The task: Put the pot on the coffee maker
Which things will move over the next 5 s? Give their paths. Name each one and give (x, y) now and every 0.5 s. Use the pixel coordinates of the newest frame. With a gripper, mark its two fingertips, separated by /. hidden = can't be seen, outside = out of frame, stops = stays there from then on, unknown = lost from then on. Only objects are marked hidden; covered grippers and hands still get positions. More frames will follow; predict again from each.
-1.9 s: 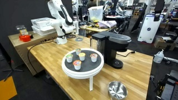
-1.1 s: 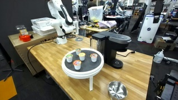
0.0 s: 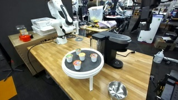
gripper: (146, 31)/(143, 30) (143, 36)/(137, 38) (141, 40)/(134, 42) (141, 40)/(134, 42) (144, 47)/(135, 52) (144, 50)/(136, 56) (140, 50)/(133, 56) (131, 58)/(125, 65) (130, 58)/(124, 65) (130, 61)/(125, 68) (128, 70)/(124, 79)

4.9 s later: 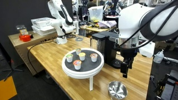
gripper: (129, 68)/(125, 76) (127, 72)/(123, 80) (127, 72)/(123, 80) (123, 72)/(121, 80) (121, 75)/(120, 84) (118, 77)/(120, 86) (115, 78)/(119, 87) (115, 77)/(118, 87) (116, 80)/(120, 89) (117, 82)/(120, 90) (118, 85)/(119, 88)

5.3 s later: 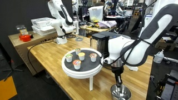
small steel pot: (121, 93) (121, 89) (121, 86) (123, 85) (123, 83) (123, 83) (121, 83) (127, 89) (127, 89) (126, 85) (126, 81)
gripper: (118, 86)/(118, 87) (120, 85)/(120, 86) (122, 78)/(122, 79) (127, 80)/(127, 80) (129, 79)/(129, 80) (129, 79)/(129, 79) (129, 81)/(128, 81) (135, 87)/(134, 87) (136, 87)/(135, 87) (134, 85)/(133, 85) (135, 82)/(134, 81)

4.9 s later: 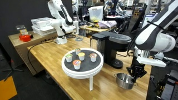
small steel pot: (125, 81) (130, 80) (128, 77) (128, 76) (128, 75) (128, 73) (129, 73) (129, 72) (128, 67) (127, 63) (125, 62)
gripper: (134, 81)/(133, 81) (139, 81)/(138, 81) (137, 78)/(136, 78) (137, 78)/(136, 78) (136, 76)/(135, 76) (137, 77)/(137, 77) (138, 78)/(138, 77) (137, 76)/(136, 75) (135, 70)/(134, 70) (134, 65)/(133, 65) (132, 64)/(132, 64)

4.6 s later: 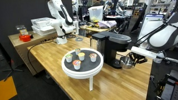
small steel pot: (127, 62) (124, 62) (122, 61) (122, 61) (121, 62) (122, 62) (120, 62) (118, 62) (117, 62) stops
gripper: (134, 65)/(133, 65) (132, 64)/(131, 64) (129, 63)/(128, 63) (129, 64)/(128, 64) (128, 64)/(128, 64) (128, 64)/(128, 64) (127, 64)/(126, 64) (124, 65)/(123, 65) (124, 66)/(122, 65) (124, 66)/(121, 64) (125, 67)/(121, 65)

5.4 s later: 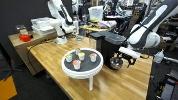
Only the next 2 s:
gripper: (127, 67)/(119, 63) (129, 67)/(119, 63) (132, 67)/(122, 63) (136, 69)/(124, 65) (137, 81)/(124, 76)

